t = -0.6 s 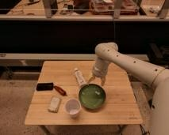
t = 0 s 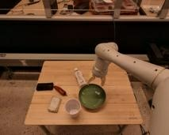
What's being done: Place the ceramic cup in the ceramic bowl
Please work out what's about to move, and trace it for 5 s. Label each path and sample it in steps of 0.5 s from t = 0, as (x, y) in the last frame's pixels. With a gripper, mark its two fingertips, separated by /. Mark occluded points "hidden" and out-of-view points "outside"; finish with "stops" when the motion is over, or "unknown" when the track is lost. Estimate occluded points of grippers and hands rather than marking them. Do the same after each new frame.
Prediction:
robot's right gripper: (101, 85)/(87, 84) (101, 85)/(87, 84) (101, 85)/(87, 84) (101, 85)/(87, 84) (99, 85)/(85, 84) (95, 89)/(81, 87) (91, 96)/(77, 96) (88, 101)/(75, 104) (86, 104)/(73, 108) (83, 106)/(73, 109) (78, 108)/(77, 108)

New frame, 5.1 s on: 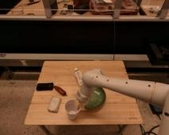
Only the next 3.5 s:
translucent white cup: (73, 109) (73, 97) (73, 84) (82, 80) (90, 83) (92, 87) (94, 91) (95, 93)
robot's right gripper: (78, 108)/(77, 108) (76, 103)/(75, 103) (78, 85)/(77, 85) (87, 82)/(86, 81) (96, 83)/(95, 83) (99, 88)/(97, 87) (105, 93)/(93, 90) (107, 95)/(90, 92)

